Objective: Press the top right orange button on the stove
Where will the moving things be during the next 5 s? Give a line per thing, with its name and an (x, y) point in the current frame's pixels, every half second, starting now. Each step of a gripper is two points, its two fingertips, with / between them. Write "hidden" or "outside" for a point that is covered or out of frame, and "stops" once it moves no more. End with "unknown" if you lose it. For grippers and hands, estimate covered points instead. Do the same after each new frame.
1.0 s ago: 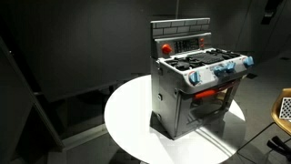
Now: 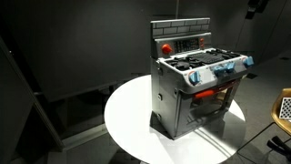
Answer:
black robot gripper: (249, 19)/(260, 12) (228, 23)/(241, 18) (214, 32)/(228, 27) (209, 37)/(223, 32) (206, 39)/(219, 34) (205, 39)/(218, 35) (204, 39)/(217, 35) (204, 39)/(216, 36) (208, 38)/(221, 34) (217, 34)/(229, 29) (226, 30)/(238, 25)

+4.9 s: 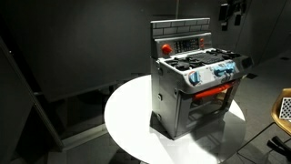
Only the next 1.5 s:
black robot gripper: (224, 31)/(237, 25) (236, 29)/(248, 24) (247, 27)/(258, 23) (256, 26)/(267, 22)

